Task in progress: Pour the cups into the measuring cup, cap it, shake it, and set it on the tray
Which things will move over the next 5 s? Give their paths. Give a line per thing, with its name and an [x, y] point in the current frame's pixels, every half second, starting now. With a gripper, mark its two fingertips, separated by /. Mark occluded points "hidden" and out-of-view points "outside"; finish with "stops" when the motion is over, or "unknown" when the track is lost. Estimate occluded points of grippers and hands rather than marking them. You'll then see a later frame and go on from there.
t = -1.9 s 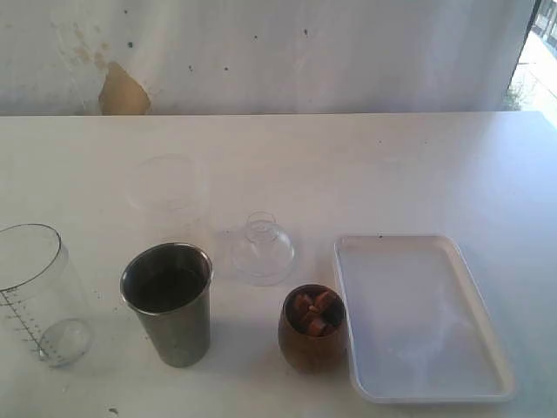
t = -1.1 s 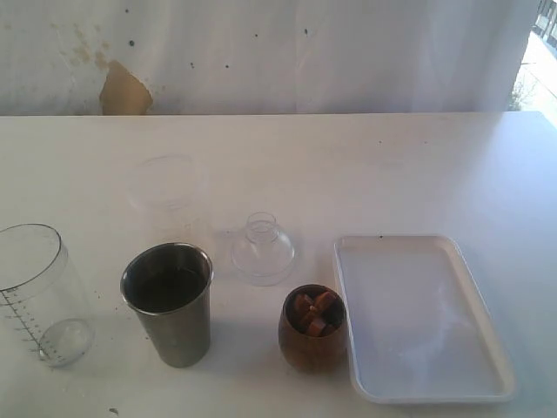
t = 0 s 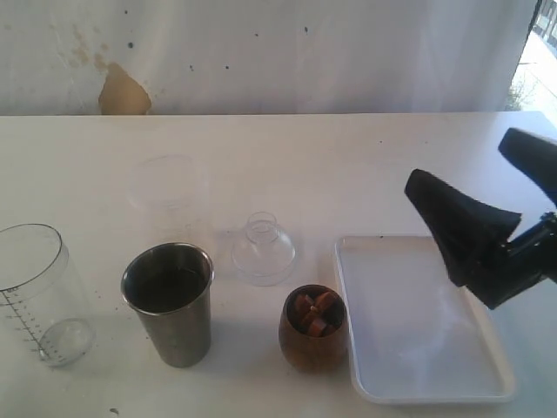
brown wooden cup: [313, 329] [313, 329] [313, 329] [313, 329] [313, 321] [312, 316] [312, 313] [313, 307] [313, 301] [312, 295] [312, 293]
brown chunks and gold coins: [314, 313] [314, 313] [314, 313] [314, 313] [315, 307] [314, 301] [315, 299] [316, 293] [317, 286] [314, 279] [313, 278]
robot's right gripper: [416, 175]/[505, 135] [369, 238]/[441, 193] [320, 330]/[365, 258] [309, 341]/[349, 277] [305, 339]/[342, 279] [298, 340]/[333, 277] [278, 325]/[314, 261] [281, 324]/[316, 261] [276, 320]/[311, 259] [274, 318]/[308, 260] [273, 316]/[307, 259]

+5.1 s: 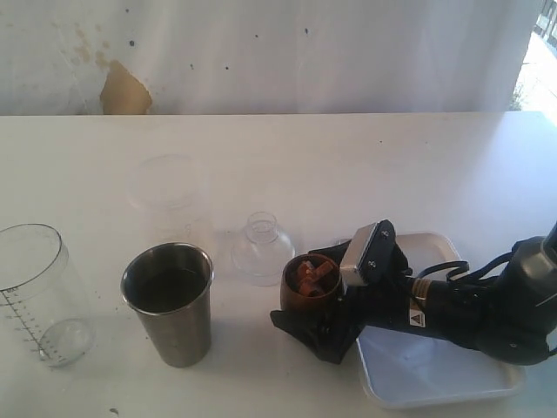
brown wooden cup: [312, 293] [312, 290] [313, 286] [314, 221] [234, 124] [119, 129] [49, 148] [53, 149] [54, 158] [49, 162] [42, 163]
brown chunks and gold coins: [313, 278] [315, 274] [316, 271] [320, 206] [240, 102] [120, 108] [44, 128] hidden hidden hidden hidden
robot's right gripper: [273, 316]/[307, 259] [271, 312]/[306, 256] [277, 306]/[303, 264] [272, 251]/[302, 213] [201, 139]/[241, 103] [66, 156]/[117, 112] [9, 185]/[56, 130] [25, 188]/[58, 126] [43, 193]/[58, 125] [41, 202]/[39, 131] [40, 204]/[24, 133]

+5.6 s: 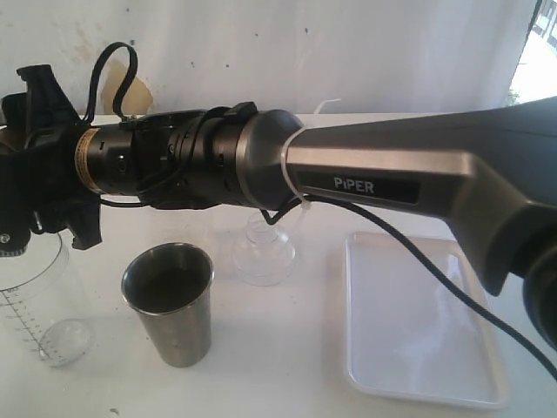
brown wooden cup: [35, 164] [29, 170] [24, 176] [23, 180] [26, 184] [25, 183] [22, 180] [24, 166] [31, 125] [65, 22] [208, 89]
robot's right gripper: [22, 197]/outside [43, 195]/[2, 132] [37, 205]/outside [49, 200]/outside [53, 201]/outside [55, 195]/outside [42, 207]/outside [3, 204]/outside outside [46, 46]/outside [298, 64]/[355, 40]

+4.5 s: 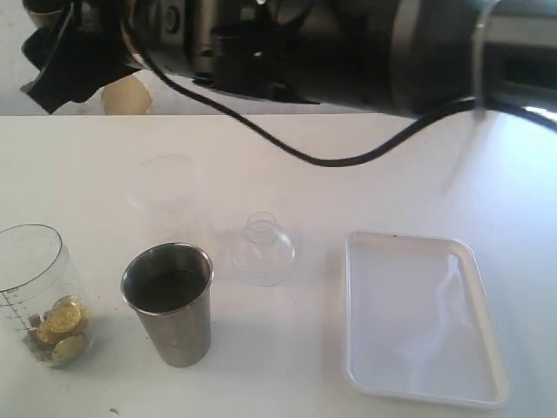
brown wooden cup: [65, 22] [208, 89] [319, 149] [305, 177] [305, 179] [302, 192] [298, 190] [301, 195] stops
robot's right gripper: [46, 46]/outside [298, 64]/[355, 40] [284, 157]/[321, 136] [275, 187]/[308, 168] [276, 188]/[309, 168] [273, 204]/[304, 181] [268, 202]/[298, 178] [266, 202]/[300, 175] [265, 190]/[299, 163] [262, 148]/[300, 121] [261, 79]/[292, 57]

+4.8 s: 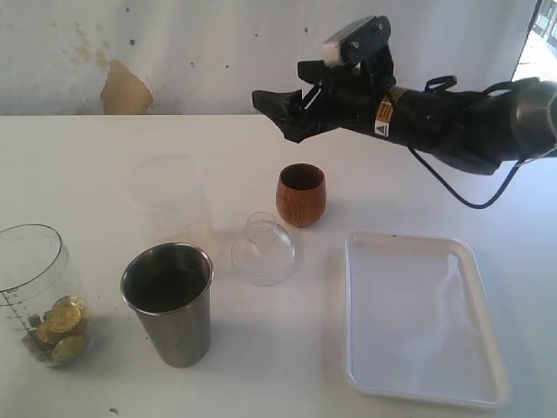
robot's right gripper: [255, 99]/[295, 72] [255, 46]/[286, 17] [197, 112]/[222, 80] [193, 185]/[215, 123] [183, 287]/[211, 215] [192, 321]/[215, 251] [189, 335]/[210, 267] [175, 341]/[194, 272] [169, 337]/[190, 269] [165, 335]/[185, 266] [146, 337]/[171, 266]

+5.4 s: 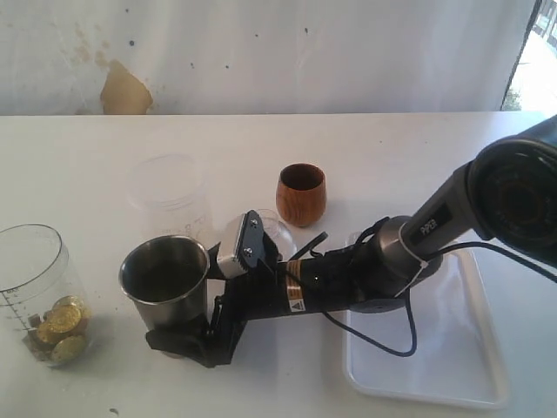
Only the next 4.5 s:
stainless steel cup: [166, 296] [165, 294] [165, 294] [165, 291] [165, 288] [165, 286] [164, 290] [158, 273] [150, 252] [138, 220]
robot's right gripper: [149, 340]/[176, 273] [132, 341]/[162, 271] [133, 340]/[162, 271] [133, 340]/[162, 271] [135, 333]/[160, 275] [138, 327]/[159, 278] [137, 331]/[156, 280] [134, 326]/[153, 274] [120, 300]/[140, 247] [106, 273]/[129, 220]

